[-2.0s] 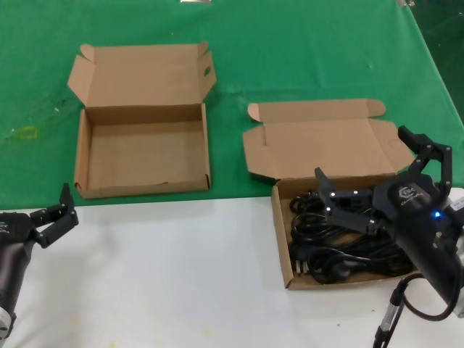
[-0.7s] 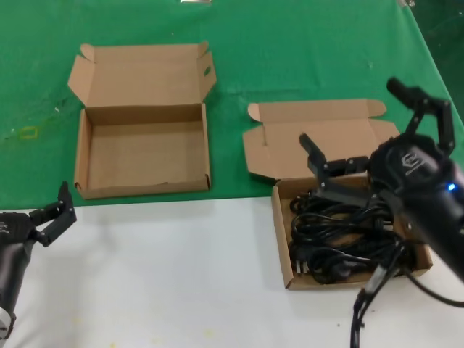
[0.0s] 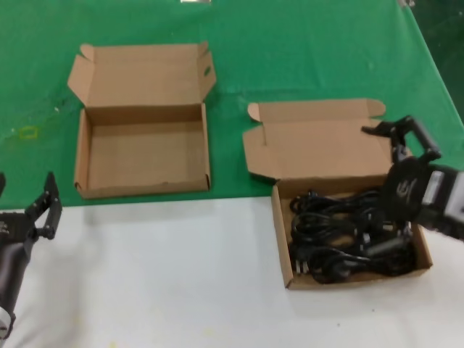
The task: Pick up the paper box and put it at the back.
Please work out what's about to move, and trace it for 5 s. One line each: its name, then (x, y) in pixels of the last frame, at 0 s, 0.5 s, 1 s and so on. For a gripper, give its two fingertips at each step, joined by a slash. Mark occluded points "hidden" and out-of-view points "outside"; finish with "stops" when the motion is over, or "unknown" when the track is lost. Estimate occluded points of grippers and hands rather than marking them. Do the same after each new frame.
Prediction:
robot's left gripper: (13, 171)/(65, 170) (30, 167)/(51, 167) (37, 166)/(45, 166) stops
robot's right gripper: (336, 213)/(371, 126) (352, 255)/(365, 172) (339, 262)/(343, 188) (337, 265)/(337, 217) (342, 265)/(341, 240) (344, 268)/(343, 260) (345, 263)/(345, 258) (347, 252)/(347, 245) (347, 262)/(345, 242) (342, 271)/(338, 237) (339, 273)/(336, 252)

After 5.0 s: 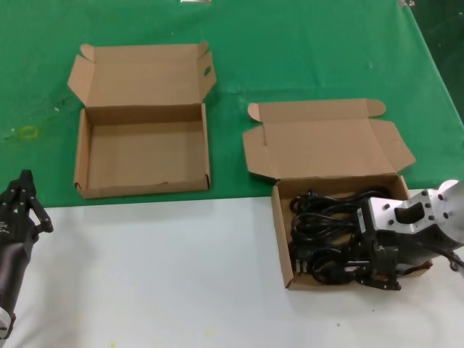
bundled black power cord: (361, 264) (362, 263) (351, 224) (288, 119) (142, 89) (114, 110) (132, 138) (136, 152) stops
robot's left gripper: (38, 166)/(44, 166) (38, 166)/(44, 166) (38, 166)/(44, 166) (38, 166)/(44, 166) (38, 166)/(44, 166) (38, 166)/(44, 166) (38, 166)/(44, 166) (38, 166)/(44, 166) (38, 166)/(44, 166) (34, 166)/(48, 166) (22, 169)/(59, 168)
robot's right gripper: (339, 273)/(336, 252) (339, 271)/(338, 260) (338, 238)/(337, 226) (269, 90)/(268, 76) (97, 75)/(95, 63) (82, 113)/(81, 102) (102, 136)/(100, 125) (73, 74)/(77, 45) outside (146, 21)/outside (184, 42)/outside

